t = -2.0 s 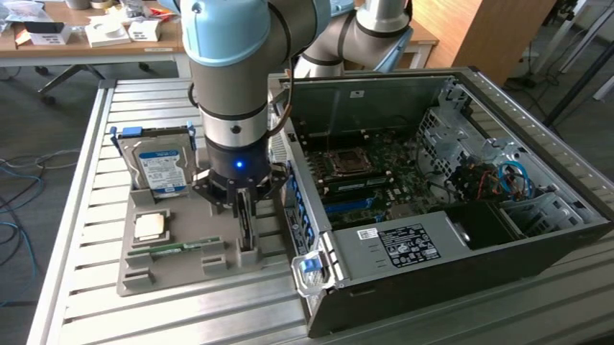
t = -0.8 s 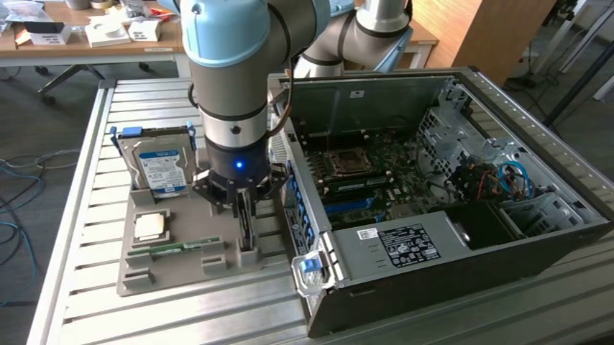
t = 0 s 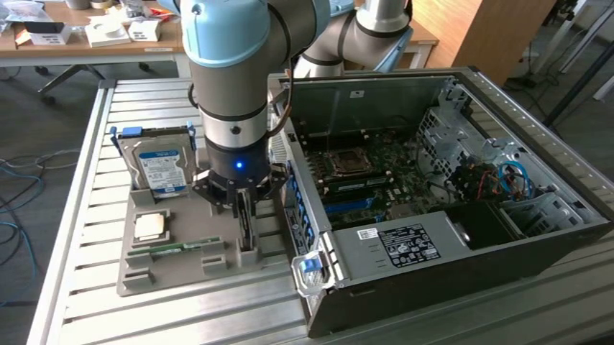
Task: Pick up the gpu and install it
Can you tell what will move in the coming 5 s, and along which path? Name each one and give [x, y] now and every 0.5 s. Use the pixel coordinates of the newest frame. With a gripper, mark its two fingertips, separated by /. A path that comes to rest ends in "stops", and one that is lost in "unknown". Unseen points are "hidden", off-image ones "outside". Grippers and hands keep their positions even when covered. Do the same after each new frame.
graphics card: [244, 217] [244, 217] [245, 217] [246, 217] [246, 217] [246, 216] [246, 216] [245, 209] [244, 202] [244, 196] [243, 185]
gripper: [255, 210]/[239, 212] [254, 210]/[240, 212] [252, 211]/[242, 212] [252, 211]/[242, 212] [252, 211]/[242, 212] [252, 211]/[242, 212] [252, 208]/[242, 210] [252, 203]/[241, 205] [251, 196]/[241, 198] [251, 187]/[240, 189] [250, 177]/[239, 179]

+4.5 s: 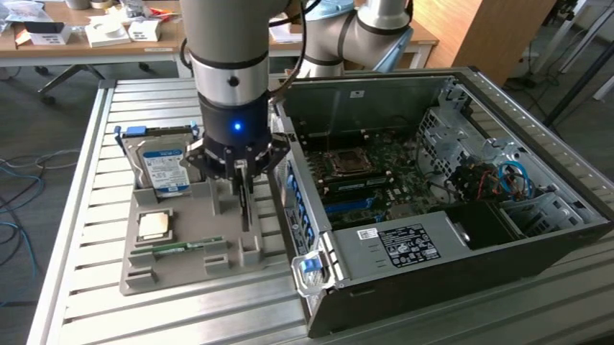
graphics card: [244, 196] [243, 185] [242, 174] [242, 162] [241, 150] [241, 138] [240, 127] [240, 117] [240, 114] [243, 113] [252, 112]
gripper: [251, 187]/[240, 189] [250, 177]/[239, 179] [250, 167]/[238, 168] [249, 156]/[236, 157] [248, 144]/[235, 145] [247, 132]/[234, 133] [247, 123]/[233, 124] [247, 116]/[232, 117] [247, 114]/[232, 115] [249, 114]/[235, 115] [260, 112]/[246, 114]

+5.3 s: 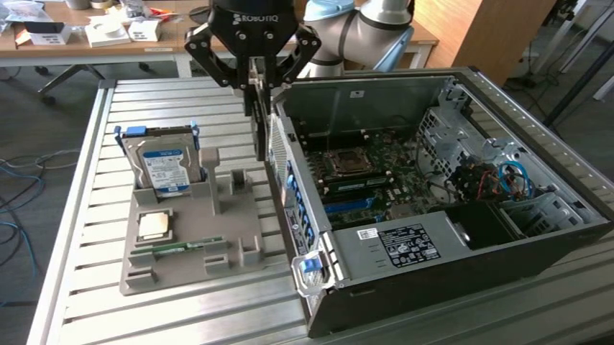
graphics card: [259, 111] [274, 110] [289, 110] [304, 109] [318, 108] [330, 108] [343, 107] [357, 106] [369, 105] [382, 105] [393, 104]
gripper: [266, 112]/[253, 113] [279, 111]/[265, 112] [293, 109]/[279, 110] [307, 108]/[294, 109] [321, 106]/[308, 107] [335, 105]/[323, 106] [349, 104]/[337, 104] [362, 102]/[350, 103] [374, 101]/[362, 102] [385, 100]/[374, 101] [397, 99]/[386, 100]

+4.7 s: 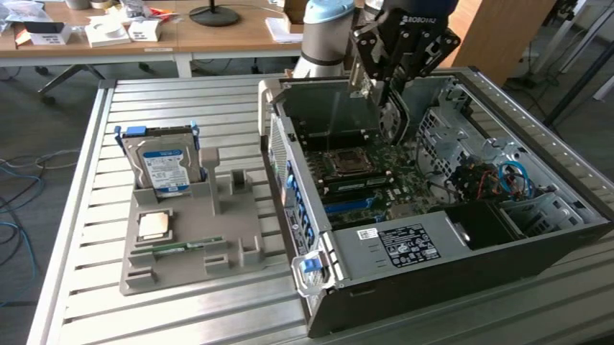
graphics card: [388, 104] [397, 103] [406, 102] [415, 102] [423, 101] [426, 101] [426, 101] [425, 102] [424, 105] stops
gripper: [390, 99]/[379, 100] [401, 98]/[390, 99] [411, 97]/[401, 98] [421, 96]/[410, 97] [428, 95]/[417, 96] [429, 95]/[419, 96] [429, 95]/[419, 96] [429, 96]/[419, 96] [427, 100]/[417, 101] stops

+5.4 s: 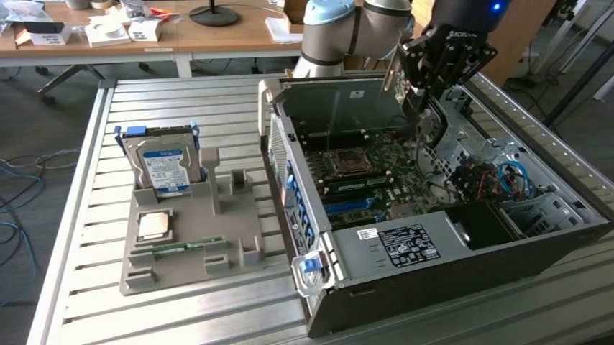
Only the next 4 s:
graphics card: [423, 110] [423, 111] [423, 113] [422, 115] [422, 117] [421, 118] stops
gripper: [427, 104]/[417, 105] [428, 104]/[418, 105] [427, 107]/[417, 108] [426, 109]/[416, 110] [425, 111]/[415, 112] [425, 112]/[416, 113] stops

